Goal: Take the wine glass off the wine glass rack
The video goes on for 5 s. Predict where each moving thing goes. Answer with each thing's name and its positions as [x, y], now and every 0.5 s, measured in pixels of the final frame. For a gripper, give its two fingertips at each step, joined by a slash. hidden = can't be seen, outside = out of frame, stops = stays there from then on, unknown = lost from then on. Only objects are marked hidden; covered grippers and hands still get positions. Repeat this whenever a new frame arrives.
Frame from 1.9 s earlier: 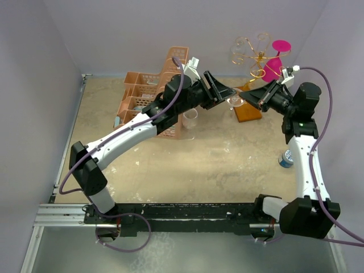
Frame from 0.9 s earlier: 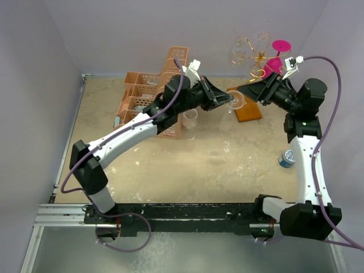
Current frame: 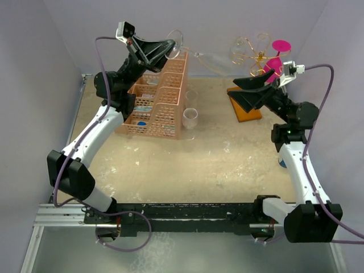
clear champagne flute: [201, 57] [200, 61] [197, 60] [194, 60] [192, 60] [191, 61] [197, 62] [204, 73] [220, 72] [224, 107] [213, 129]
robot's left gripper: [174, 41]/[173, 41] [171, 48]/[171, 48] [165, 49]/[164, 48] [161, 48]/[161, 48] [158, 52]/[157, 52] [154, 51]/[152, 50] [165, 72]/[143, 65] [170, 95]/[157, 85] [128, 100]/[140, 92] [123, 104]/[140, 95] [121, 104]/[138, 95]
robot's right gripper: [230, 91]/[235, 80] [230, 94]/[228, 79] [235, 91]/[236, 73] [228, 85]/[226, 68] [221, 78]/[218, 69] [216, 71]/[216, 70] [218, 75]/[217, 74] [226, 77]/[226, 77] [244, 78]/[245, 77] [247, 115]/[248, 115] [211, 133]/[212, 133]

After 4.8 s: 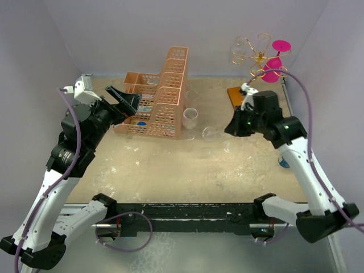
clear champagne flute: [222, 128] [195, 131] [185, 133] [187, 134] [188, 135] [188, 135] [188, 135] [188, 135] [188, 135] [186, 134] [184, 135]
robot's left gripper: [123, 104]/[140, 95] [111, 109]/[130, 99] [104, 109]/[123, 99] [103, 110]/[123, 100] [105, 110]/[124, 100] [104, 110]/[124, 100] [104, 111]/[123, 100] [104, 111]/[123, 101] [106, 111]/[125, 102] [108, 112]/[128, 103] [109, 112]/[128, 103]
robot's right gripper: [226, 130]/[227, 130] [189, 130]/[190, 129] [185, 135]/[186, 134] [187, 137]/[188, 137] [188, 137]/[191, 136] [184, 133]/[190, 130] [172, 121]/[185, 115] [179, 107]/[197, 101] [186, 119]/[197, 116] [189, 123]/[193, 122] [189, 123]/[190, 123]

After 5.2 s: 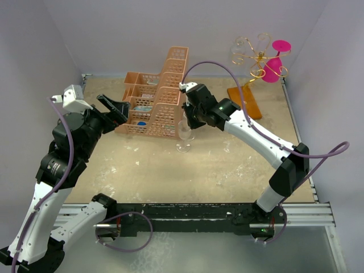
robot's left gripper: [109, 112]/[128, 103] [109, 112]/[128, 103] [109, 112]/[128, 103] [109, 112]/[128, 103] [106, 112]/[126, 104] [107, 112]/[129, 108] [113, 113]/[135, 111] stops
robot's right gripper: [189, 124]/[190, 123] [192, 120]/[193, 120] [193, 121]/[195, 120] [184, 114]/[196, 109] [229, 64]/[250, 65] [278, 37]/[297, 45] [285, 37]/[291, 46] [284, 38]/[287, 49] [282, 44]/[283, 52] stops

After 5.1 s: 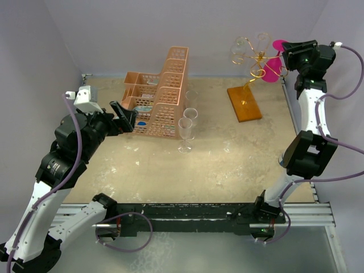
pink wine glass: [275, 62] [275, 63] [276, 63] [276, 63] [276, 60] [277, 58] [279, 58] [282, 59] [280, 63] [275, 57] [274, 50]
robot's right gripper: [284, 44]/[284, 52] [285, 45]/[285, 51] [284, 47]/[284, 52] [284, 49]/[284, 51] [284, 49]/[284, 49] [285, 48]/[285, 48] [290, 49]/[290, 49] [292, 49]/[292, 49] [288, 54]/[288, 54] [280, 45]/[280, 45] [280, 41]/[280, 41]

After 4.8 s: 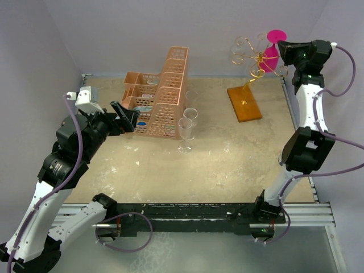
pink wine glass: [272, 52] [278, 47] [306, 51] [307, 84] [288, 96] [260, 101] [232, 107] [221, 117] [206, 97] [203, 90] [201, 94]
robot's left gripper: [118, 113]/[139, 111] [117, 113]/[139, 111] [119, 114]/[140, 112] [133, 116]/[152, 114] [158, 118]/[171, 114] [199, 129]/[212, 127] [213, 120]/[221, 118] [220, 116]/[221, 116] [195, 94]/[195, 94] [178, 87]/[177, 87] [172, 92]/[171, 92]
robot's right gripper: [280, 42]/[280, 42] [286, 37]/[286, 37] [315, 42]/[315, 42] [310, 77]/[310, 78] [281, 97]/[281, 97] [241, 112]/[241, 112] [234, 116]/[234, 116] [231, 118]/[231, 118] [225, 113]/[233, 108] [230, 113]/[232, 99] [222, 117]/[217, 103]

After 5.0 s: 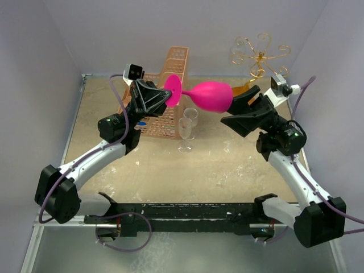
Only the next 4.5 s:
pink wine glass: [201, 94] [200, 96] [201, 90] [169, 64] [136, 122] [157, 134] [167, 137] [169, 138] [165, 138] [164, 138]
robot's left gripper: [172, 92]/[171, 92] [180, 97]/[170, 93] [157, 111]/[161, 106] [88, 116]/[104, 107] [69, 118]/[90, 106] [71, 119]/[91, 107] [75, 120]/[96, 109] [77, 120]/[97, 109] [77, 120]/[97, 108] [80, 117]/[100, 106]
robot's right gripper: [222, 117]/[216, 103] [214, 107]/[214, 107] [213, 102]/[213, 102] [177, 73]/[177, 73] [136, 128]/[136, 128] [153, 143]/[153, 143] [165, 141]/[165, 141] [163, 143]/[165, 142] [152, 139]/[162, 132] [166, 95]/[183, 89]

